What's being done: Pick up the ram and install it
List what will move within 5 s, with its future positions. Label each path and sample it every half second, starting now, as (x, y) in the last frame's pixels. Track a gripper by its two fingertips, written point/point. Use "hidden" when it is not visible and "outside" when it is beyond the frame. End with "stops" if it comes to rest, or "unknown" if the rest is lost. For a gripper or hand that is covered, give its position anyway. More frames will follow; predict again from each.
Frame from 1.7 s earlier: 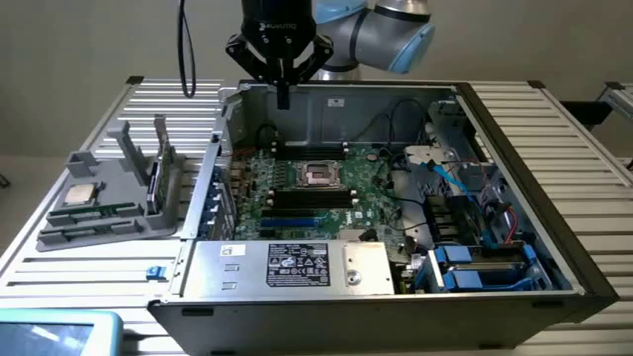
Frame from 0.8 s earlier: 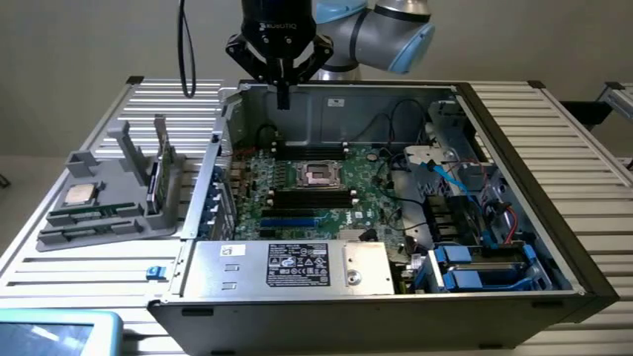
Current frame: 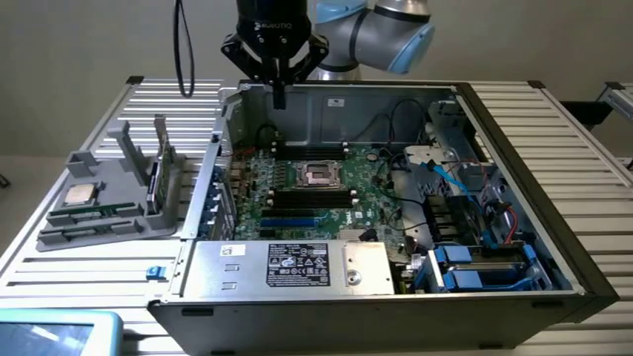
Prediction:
gripper: (278, 104)/(278, 104) (262, 104)/(262, 104) (245, 103)/(245, 103) (228, 103)/(228, 103) (212, 104)/(212, 104) (197, 104)/(193, 104) (183, 104)/(174, 104) (166, 104)/(157, 104) (149, 104)/(140, 104) (133, 104)/(123, 104) (118, 104)/(103, 104)

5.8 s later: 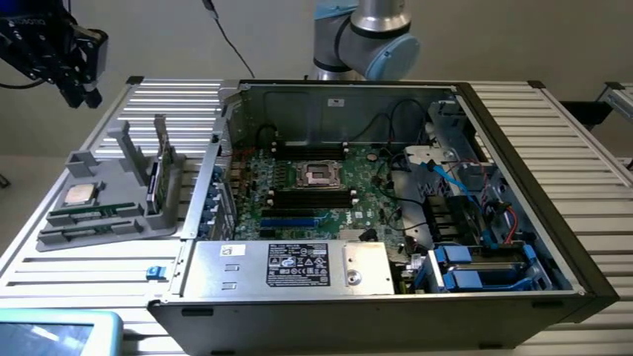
gripper: (90, 105)/(75, 104) (73, 105)/(58, 105) (65, 105)/(50, 105) (65, 105)/(50, 105) (65, 105)/(50, 105) (65, 105)/(49, 105) stops

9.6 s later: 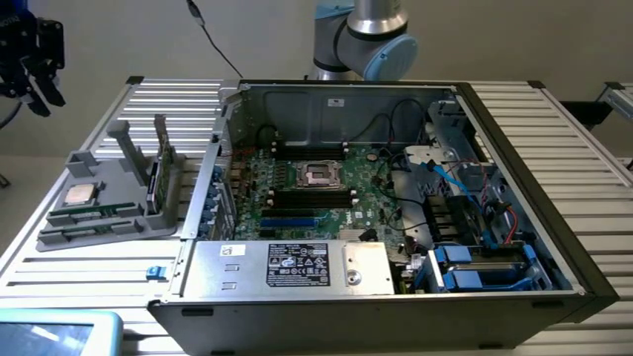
gripper: (54, 106)/(42, 114) (55, 109)/(44, 118) (57, 114)/(47, 124) (57, 118)/(49, 128) (58, 122)/(50, 131) (60, 128)/(52, 137) (62, 134)/(55, 144) (62, 139)/(55, 149) (63, 146)/(57, 155) (64, 152)/(58, 161) (64, 158)/(59, 168)

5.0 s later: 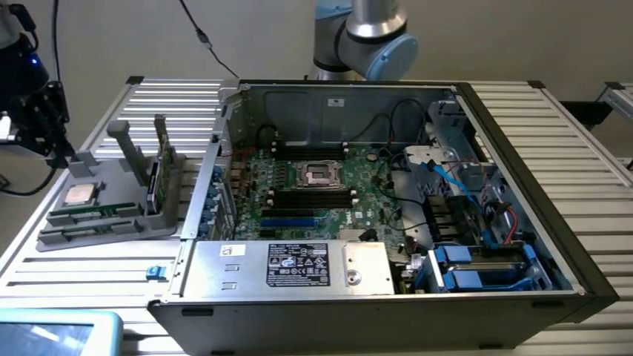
gripper: (64, 158)/(59, 168) (64, 164)/(59, 174) (62, 169)/(57, 179) (56, 174)/(51, 184) (48, 178)/(43, 188) (45, 182)/(40, 192) (44, 186)/(39, 196) (45, 190)/(41, 200) (49, 192)/(45, 202) (52, 195)/(49, 205) (60, 196)/(57, 206)

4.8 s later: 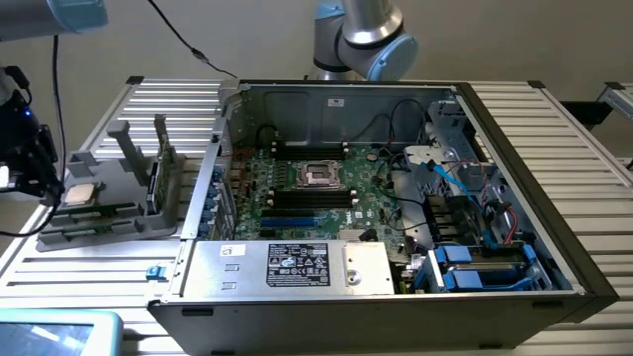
gripper: (57, 195)/(53, 206) (66, 196)/(63, 206) (68, 196)/(65, 206) (71, 195)/(68, 206) (72, 195)/(69, 205) (72, 195)/(70, 205) (73, 195)/(71, 205) (76, 196)/(74, 206) (79, 197)/(78, 206) stops

